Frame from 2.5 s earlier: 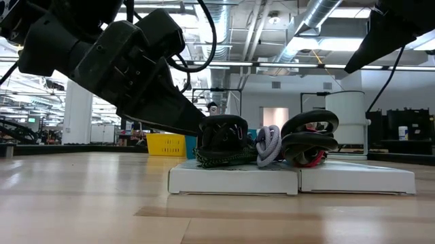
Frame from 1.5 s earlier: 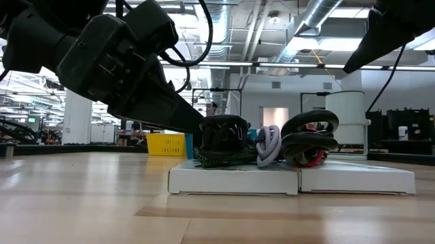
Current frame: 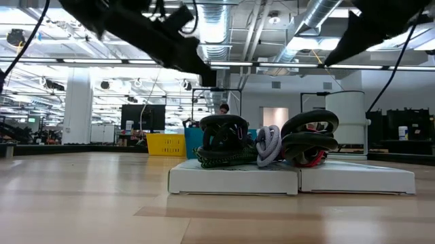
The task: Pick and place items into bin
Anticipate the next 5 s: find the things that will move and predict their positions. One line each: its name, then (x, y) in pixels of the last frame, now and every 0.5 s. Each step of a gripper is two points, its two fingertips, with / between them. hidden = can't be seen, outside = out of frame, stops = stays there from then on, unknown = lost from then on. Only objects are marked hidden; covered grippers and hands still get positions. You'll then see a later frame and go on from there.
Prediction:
robot's left gripper: (205, 74)/(210, 76) (205, 82)/(210, 79) (206, 78)/(212, 75) (204, 82)/(211, 79) (195, 104)/(202, 101) (203, 87)/(208, 82) (201, 73)/(206, 65) (199, 40)/(203, 28) (196, 20)/(198, 2) (187, 0)/outside outside
robot's right gripper: (325, 64)/(330, 63) (315, 74)/(323, 75) (313, 78)/(322, 80) (312, 76)/(321, 80) (309, 78)/(318, 83) (305, 64)/(293, 63) (321, 44)/(290, 32) (391, 25)/(336, 11) (373, 70)/(315, 41) (361, 97)/(302, 60) (362, 115)/(302, 76)

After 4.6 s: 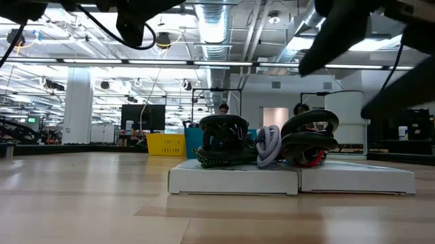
black cable bundle with red strap: (310, 139) (310, 139) (310, 139) (310, 139) (307, 139) (297, 140) (301, 137) (295, 104) (274, 38) (266, 56) (259, 76)
robot's left gripper: outside outside outside outside outside outside outside outside outside (171, 32)/(164, 11) (184, 30)/(178, 24)
robot's right gripper: (364, 111)/(303, 71) (367, 136)/(305, 93) (360, 165)/(304, 110) (344, 149)/(291, 98) (329, 152)/(282, 108) (314, 137)/(293, 118) (304, 127)/(302, 126) (302, 61)/(301, 60) (259, 19)/(259, 19) (256, 53)/(256, 52) (242, 65)/(242, 65)

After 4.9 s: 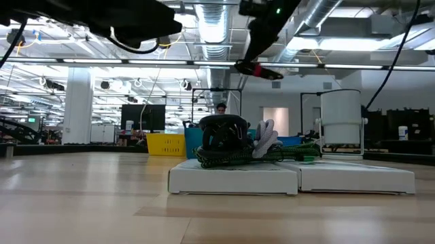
black cable bundle with red strap: (258, 70) (262, 100) (270, 120) (278, 122) (279, 123) hidden hidden hidden hidden hidden hidden
robot's left gripper: (182, 28)/(176, 18) (186, 40)/(187, 43) (189, 27)/(195, 36) (183, 38)/(191, 45) (167, 22)/(176, 24) outside outside outside outside outside outside
robot's right gripper: (244, 62)/(244, 62) (250, 101)/(250, 101) (255, 112)/(255, 112) (264, 117)/(264, 117) (263, 117)/(263, 117) (264, 117)/(264, 117) (262, 117)/(265, 118) (267, 120)/(269, 120) (263, 113)/(261, 113) (278, 76)/(277, 76) (300, 59)/(299, 59)

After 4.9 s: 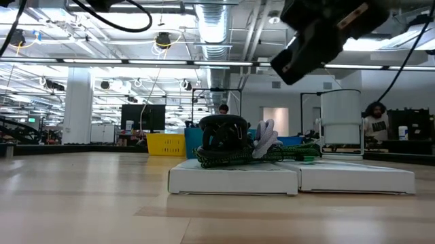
robot's left gripper: outside outside outside outside outside outside (202, 0)/outside (207, 9)/(196, 4) (209, 9)/(191, 8) (209, 38)/(182, 34) (231, 53)/(194, 62)
robot's right gripper: (293, 65)/(292, 66) (282, 67)/(281, 67) (288, 100)/(288, 100) (294, 108)/(294, 108) (294, 108)/(292, 108) (316, 111)/(305, 113) (364, 138)/(352, 140) (384, 145)/(374, 146) (383, 146)/(375, 147) (366, 146)/(359, 147) (366, 145)/(360, 147)

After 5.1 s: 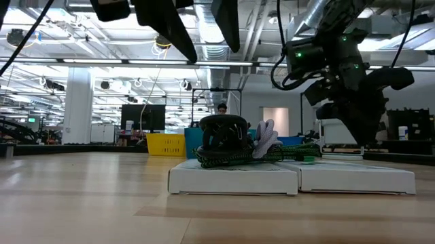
black cable bundle: (224, 136) (224, 136) (224, 136) (224, 136) (224, 136) (224, 136) (225, 137) (227, 139) (231, 125) (247, 86) (267, 19)
robot's left gripper: (233, 51)/(196, 62) (228, 86)/(184, 96) (250, 91)/(202, 107) (250, 94)/(202, 111) (248, 111)/(199, 126) (250, 119)/(201, 134) (235, 123)/(213, 130) (229, 126)/(227, 126) (228, 108)/(228, 108) (243, 80)/(243, 80) outside
robot's right gripper: (369, 145)/(363, 146) (365, 144)/(361, 146) (365, 144)/(361, 146) (366, 144)/(361, 145) (366, 144)/(361, 145) (363, 144)/(359, 146) (360, 144)/(355, 146) (358, 145)/(354, 146) (357, 145)/(353, 146) (348, 141)/(344, 144) (318, 131)/(316, 135)

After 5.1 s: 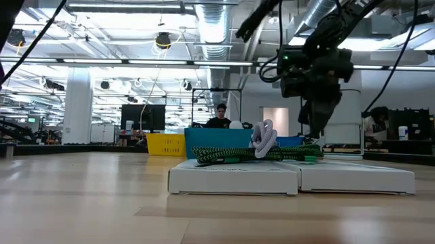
black cable bundle: (265, 8) (258, 6) (249, 6) (241, 7) (234, 7) (234, 6) (234, 6) (235, 6) (235, 6) (240, 6) (257, 5)
robot's right gripper: (313, 131)/(311, 135) (295, 123)/(295, 127) (270, 62)/(271, 65) (253, 44)/(255, 45) (251, 46)/(253, 46) (243, 38)/(246, 35) (230, 33)/(237, 29) (216, 34)/(223, 28) (219, 33)/(226, 26) (226, 28)/(227, 28) (247, 18)/(247, 17)

